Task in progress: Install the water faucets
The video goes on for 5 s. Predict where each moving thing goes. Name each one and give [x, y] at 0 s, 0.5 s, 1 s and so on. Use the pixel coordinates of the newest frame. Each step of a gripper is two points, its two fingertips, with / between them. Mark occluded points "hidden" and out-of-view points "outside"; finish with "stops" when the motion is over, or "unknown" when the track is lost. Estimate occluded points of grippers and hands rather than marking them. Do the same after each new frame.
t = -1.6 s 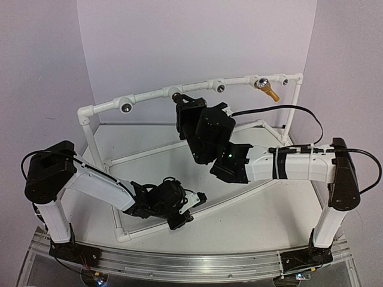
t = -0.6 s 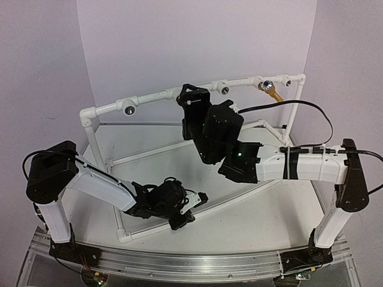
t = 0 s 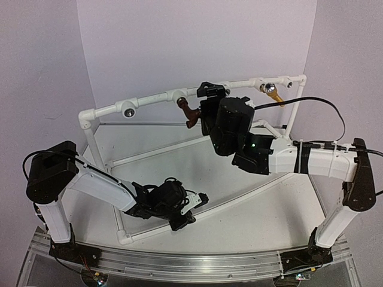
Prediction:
right gripper: [199, 110]/[203, 84] [196, 132]/[205, 104] [192, 153]/[206, 124] [207, 145]/[204, 117] [196, 132]/[195, 111] [188, 122]/[190, 106] [186, 117]/[189, 104] [185, 112]/[189, 102] [181, 109]/[187, 99] [182, 110]/[189, 101] [181, 110]/[190, 103]

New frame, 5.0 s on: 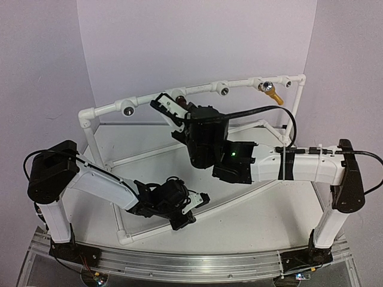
brown faucet: [191, 115] [189, 115] [187, 116] [185, 115] [182, 113] [180, 110] stops
right gripper: [181, 110]/[190, 103] [180, 109]/[190, 104] [180, 109]/[189, 105] [178, 108]/[187, 104] [177, 106]/[186, 102] [176, 106]/[184, 100] [177, 106]/[184, 99] [178, 107]/[185, 102] [180, 112]/[186, 101] [180, 111]/[185, 99] [174, 100]/[182, 95]

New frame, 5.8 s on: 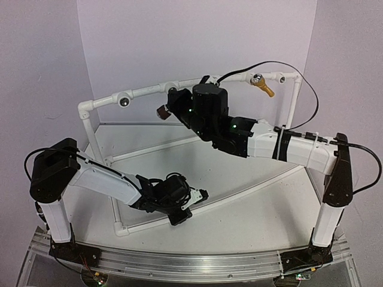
brown faucet: [171, 105] [168, 102] [169, 100] [177, 108] [184, 123] [209, 153] [200, 172] [191, 170] [185, 159] [185, 156] [184, 153]
left gripper: [191, 215]/[189, 209] [191, 214]/[188, 207] [192, 213]/[189, 207] [194, 218]/[190, 209] [194, 223]/[190, 211] [194, 202]/[189, 190] [184, 161]/[184, 157] [184, 160]/[184, 154] [178, 150]/[178, 145] [178, 146]/[178, 141] [177, 143]/[176, 138]
right gripper: [169, 99]/[175, 91] [167, 101]/[172, 91] [167, 106]/[171, 91] [173, 111]/[181, 96] [176, 121]/[189, 115] [201, 157]/[209, 148] [193, 178]/[200, 163] [186, 181]/[195, 166] [183, 177]/[196, 164] [180, 166]/[192, 149] [173, 157]/[179, 143]

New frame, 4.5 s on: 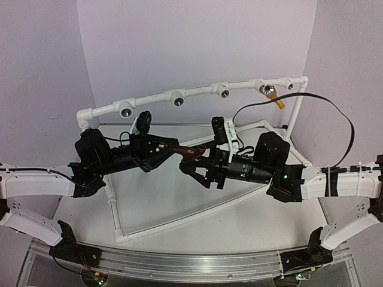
brown faucet: [185, 156] [184, 153] [184, 152] [198, 147] [215, 128] [210, 115] [200, 121] [194, 118] [196, 113] [192, 113] [191, 113]
left gripper: [178, 146]/[178, 141] [177, 143]/[176, 138] [177, 143]/[175, 138] [171, 151]/[171, 146] [178, 182]/[178, 177] [191, 213]/[191, 208] [191, 223]/[189, 216] stops
right gripper: [180, 166]/[191, 148] [172, 156]/[178, 143] [172, 149]/[177, 140] [186, 143]/[192, 135] [203, 124]/[210, 116] [194, 111]/[203, 104] [181, 116]/[190, 111] [179, 116]/[183, 107] [182, 110]/[187, 102] stops

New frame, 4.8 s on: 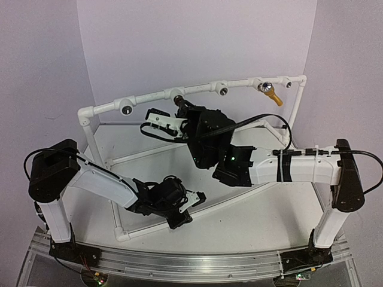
brown faucet: [191, 112] [191, 113] [190, 115] [189, 115] [187, 115] stops
right gripper: [180, 108]/[185, 101] [180, 108]/[186, 102] [180, 108]/[187, 103] [179, 108]/[188, 103] [178, 107]/[187, 104] [178, 106]/[187, 102] [178, 104]/[187, 100] [179, 104]/[186, 98] [181, 105]/[184, 96] [184, 107]/[185, 94] [186, 109]/[186, 91]

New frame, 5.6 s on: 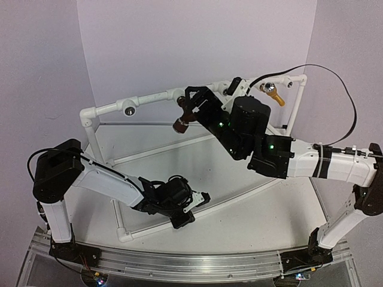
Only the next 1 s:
left gripper: [194, 219]/[191, 213] [201, 222]/[193, 213] [206, 225]/[195, 213]
right gripper: [188, 110]/[187, 88] [219, 102]/[227, 90] [244, 95]/[259, 91]

